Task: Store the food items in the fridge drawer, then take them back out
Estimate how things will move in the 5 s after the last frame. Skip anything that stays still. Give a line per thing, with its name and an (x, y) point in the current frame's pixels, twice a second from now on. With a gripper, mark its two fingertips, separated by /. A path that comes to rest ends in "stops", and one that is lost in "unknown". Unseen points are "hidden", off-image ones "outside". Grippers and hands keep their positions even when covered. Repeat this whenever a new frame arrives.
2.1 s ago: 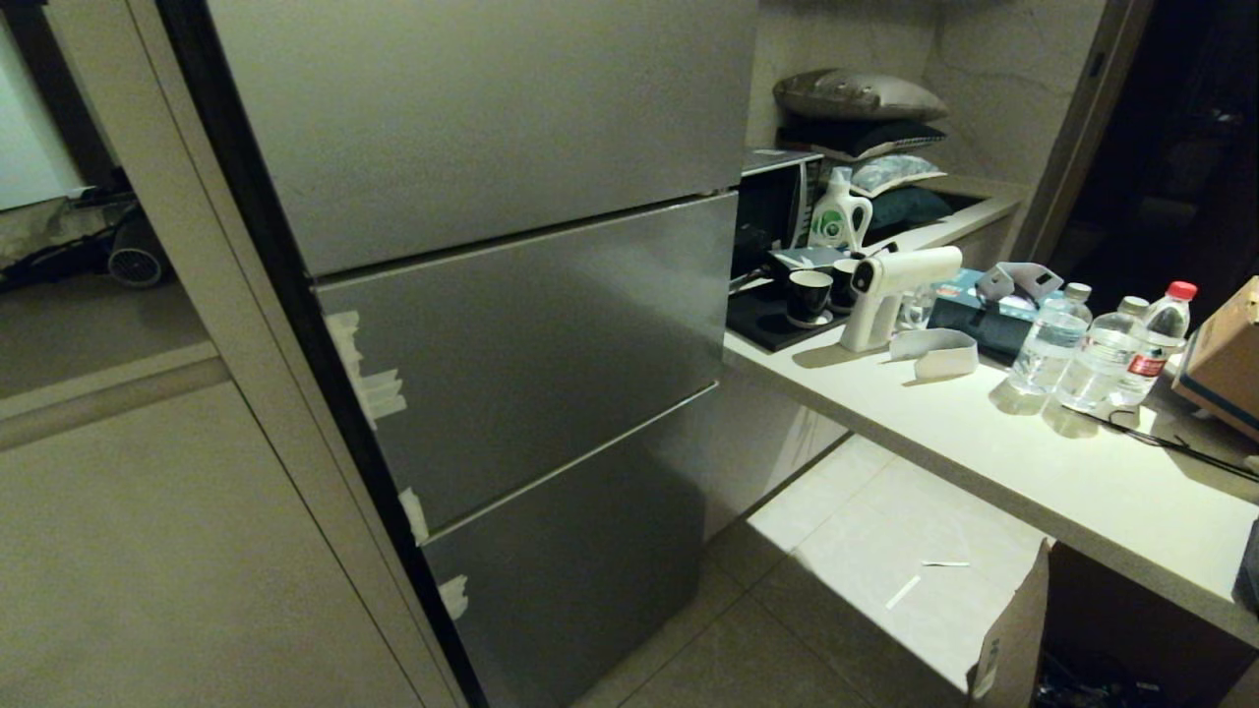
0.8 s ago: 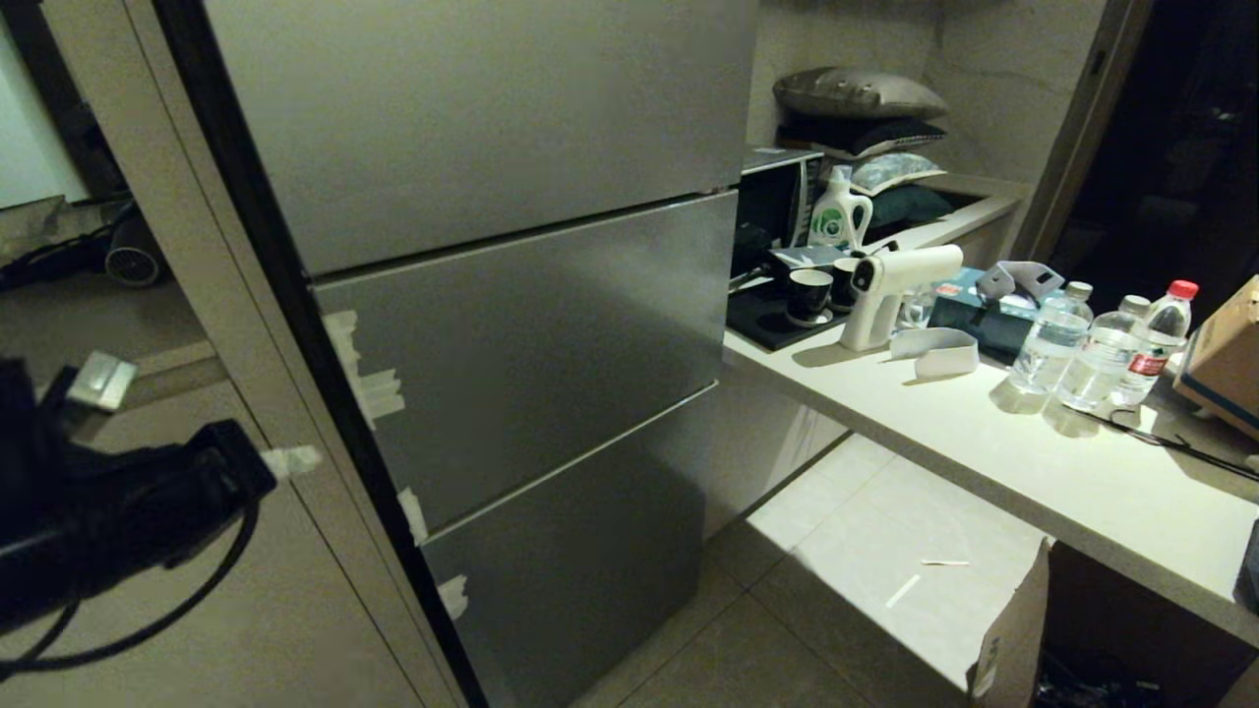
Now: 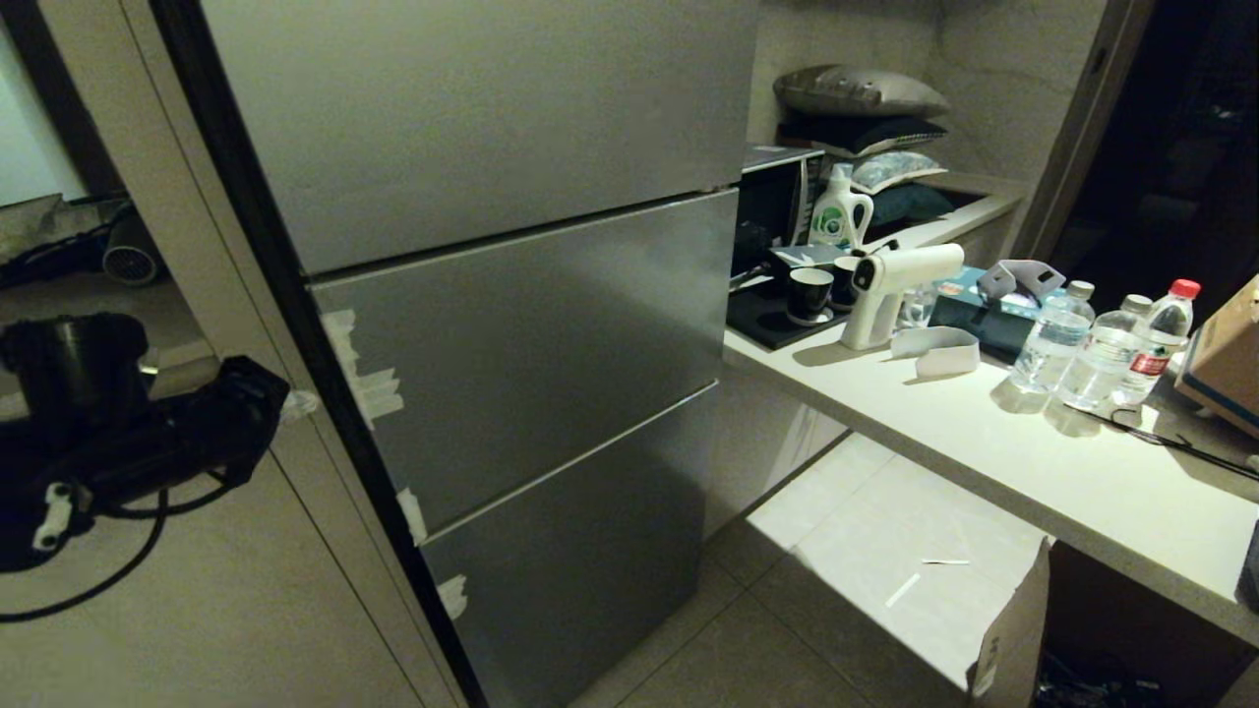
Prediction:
robot's left gripper: (299, 396)/(301, 393) (321, 371)/(322, 369) (354, 378)/(355, 375) (371, 389)/(371, 386) (306, 381)/(307, 378) (299, 358)/(300, 355) (328, 366)/(329, 363) (340, 368)/(341, 365) (356, 377)/(357, 375) (370, 391)/(371, 389) (382, 405)/(383, 402)

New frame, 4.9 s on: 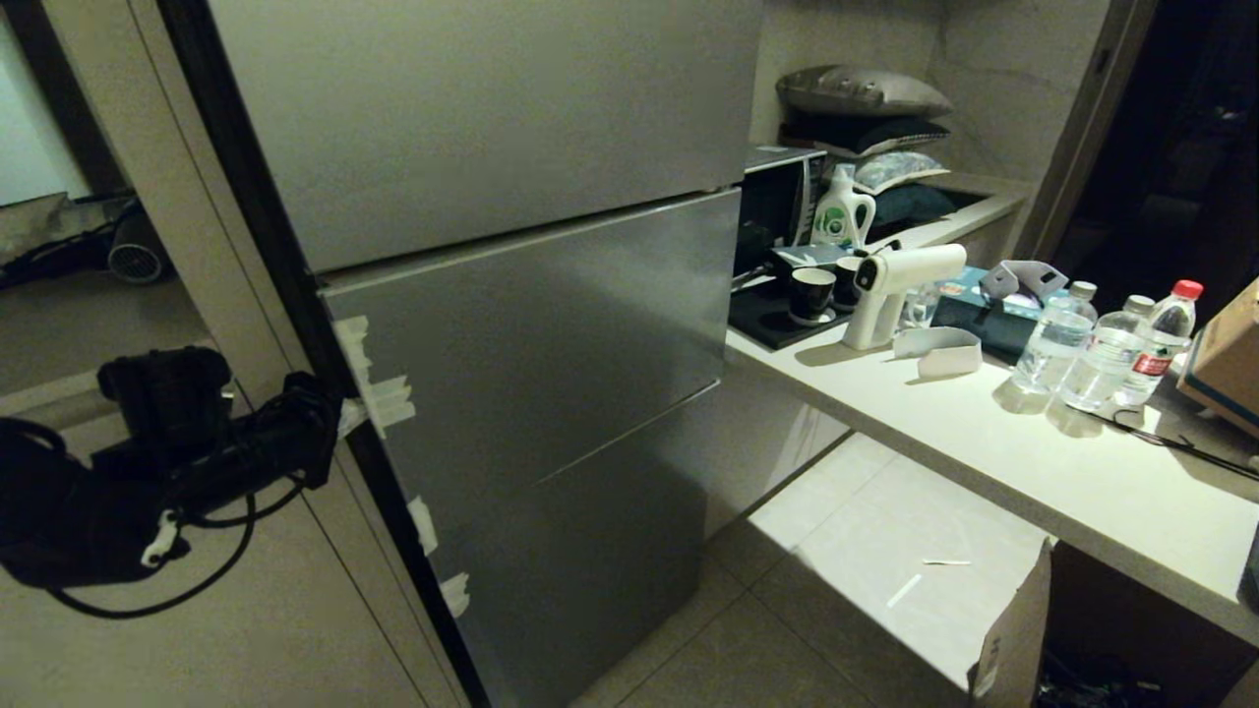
silver fridge door: (541, 354) (546, 362) (564, 384) (688, 437) (803, 417) (912, 379) (947, 369) (946, 373) (946, 374) (1063, 406) (1162, 416)
clear plastic fridge drawer: hidden hidden hidden (537, 370) (537, 370) (537, 370) (537, 370) (537, 370) (537, 370) (673, 362) (858, 378)
robot's left gripper: (381, 404)/(382, 401) (389, 416)/(390, 413) (421, 447)/(422, 444) (429, 517)/(431, 515) (300, 507)/(301, 505) outside outside outside stops

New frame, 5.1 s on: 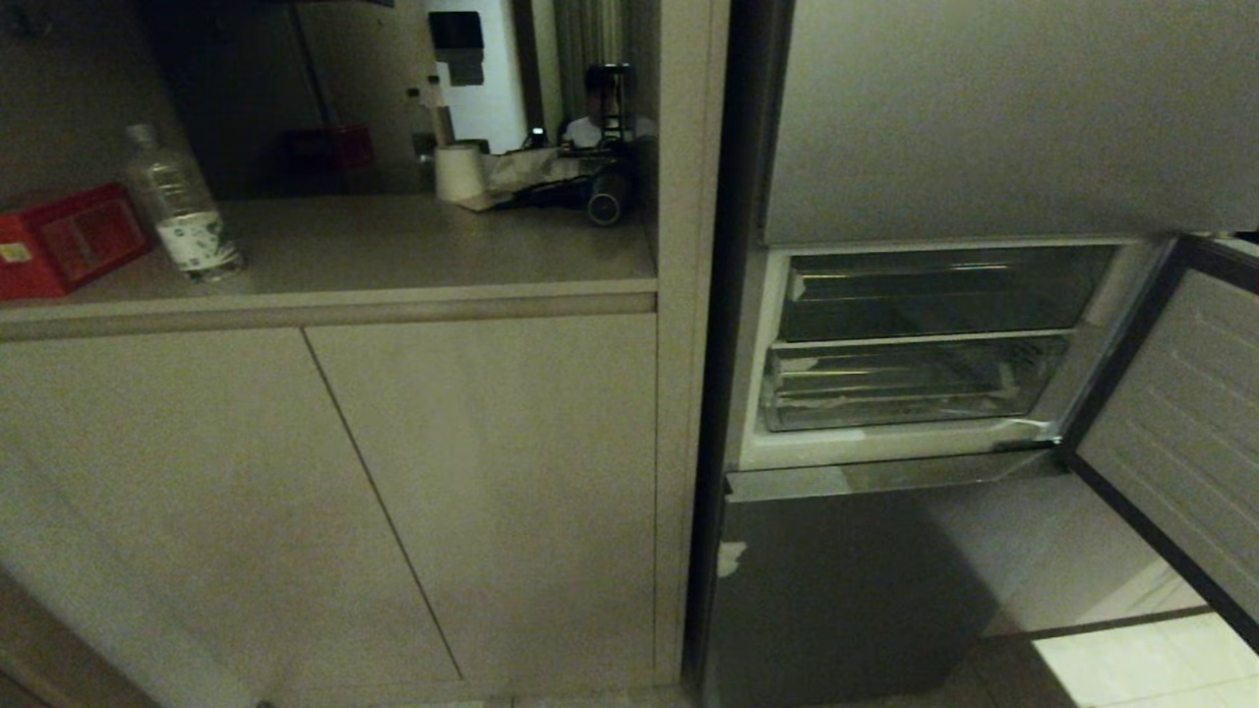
silver fridge door: (1186, 417) (1224, 443) (1241, 457) (1245, 454) (1245, 452) (1245, 452) (1245, 452) hidden hidden hidden hidden
clear plastic fridge drawer: (909, 384) (997, 385) (1036, 375) (1051, 361) stops
robot's right gripper: outside outside outside outside outside (1186, 551)/(1251, 544) (981, 433)/(1063, 435) (914, 371)/(995, 369) (879, 348)/(956, 347) (874, 333)/(951, 334) (867, 329)/(943, 328)

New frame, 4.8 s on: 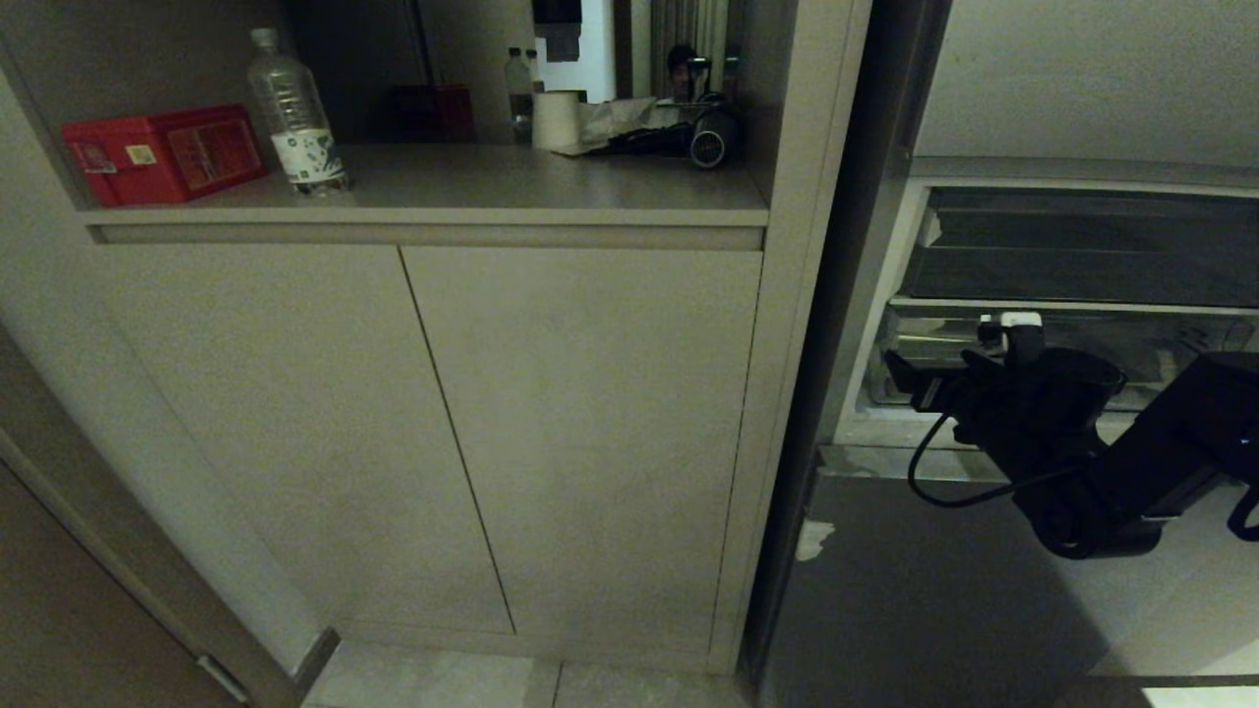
clear plastic fridge drawer: (1052, 358) (1052, 358) (1052, 358) (1053, 358) (1054, 359) (1054, 360) (1061, 369) (1069, 379) (1076, 389) stops
robot's right gripper: (871, 330)/(948, 329) (861, 326)/(938, 326) (856, 322)/(931, 323) (863, 323)/(917, 323) (867, 319)/(869, 319) (863, 321)/(865, 321) (879, 345)/(881, 345) (903, 388)/(906, 388) (897, 442)/(954, 441) (963, 332)/(1057, 337) (1030, 290)/(1144, 298)

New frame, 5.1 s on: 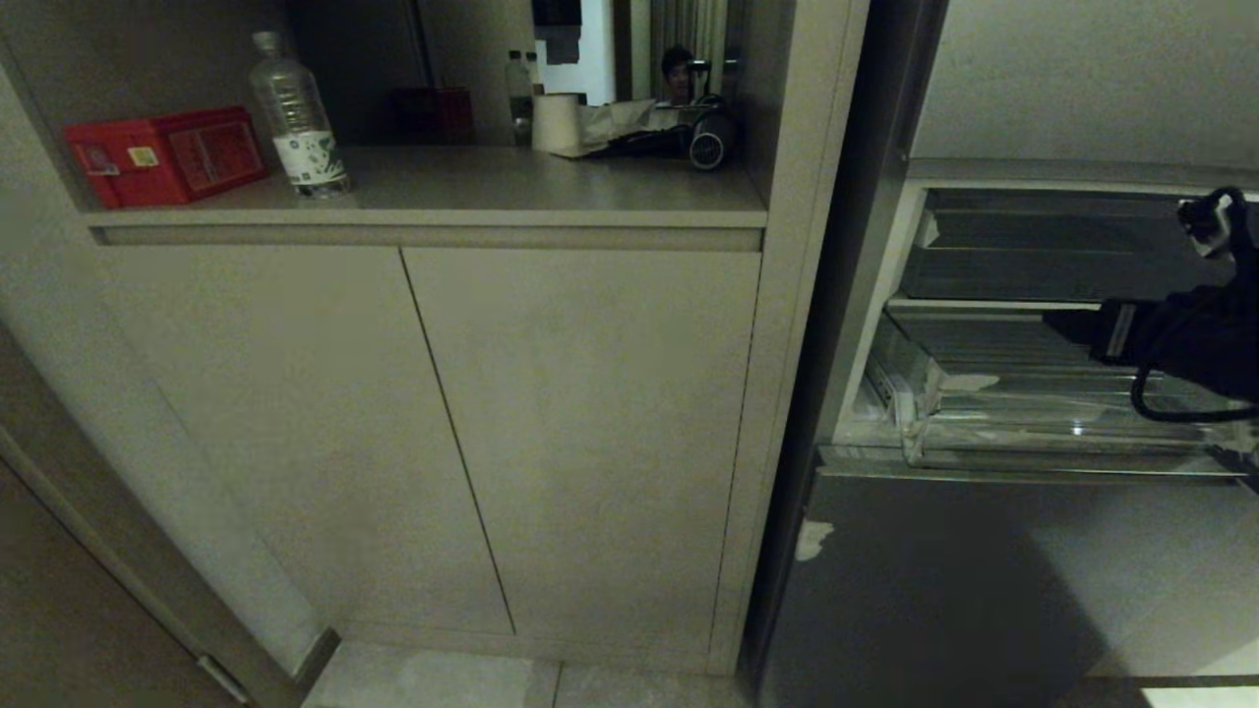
clear plastic fridge drawer: (1076, 389) (1076, 389) (1076, 389) (1078, 399) (1085, 420) (1090, 437) stops
robot's right gripper: (1029, 287)/(1142, 296) (973, 296)/(1071, 297) (960, 316)/(1054, 317) (974, 350)/(1072, 351) (1000, 382)/(1105, 386) (1020, 413)/(1129, 419) (1051, 436)/(1166, 444) (1022, 373)/(1129, 381) (1019, 335)/(1122, 345) (1156, 345)/(1257, 354) outside

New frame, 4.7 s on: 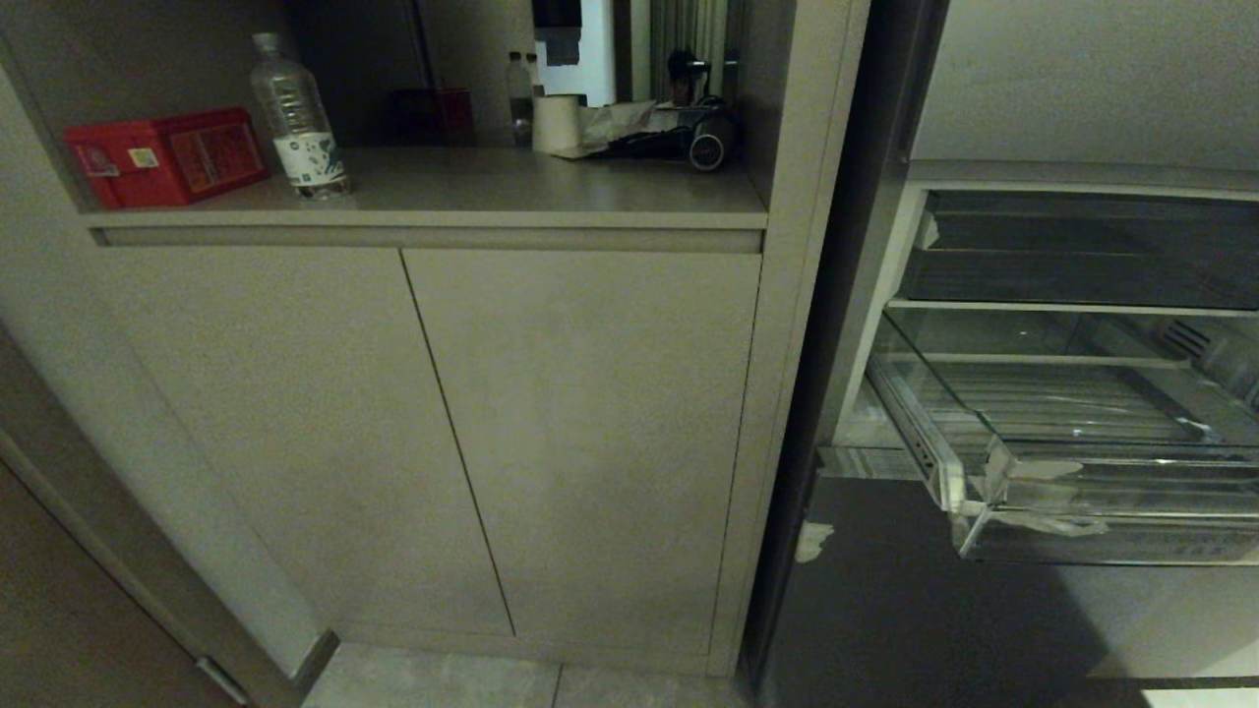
silver fridge door: (1245, 452) (1245, 452) (1245, 452) (1245, 452) (1242, 450) (1167, 393) (1068, 340) (994, 324) stops
clear plastic fridge drawer: (1092, 444) (1092, 444) (1092, 444) (1092, 444) (1086, 442) (926, 410) (737, 387) (623, 386) stops

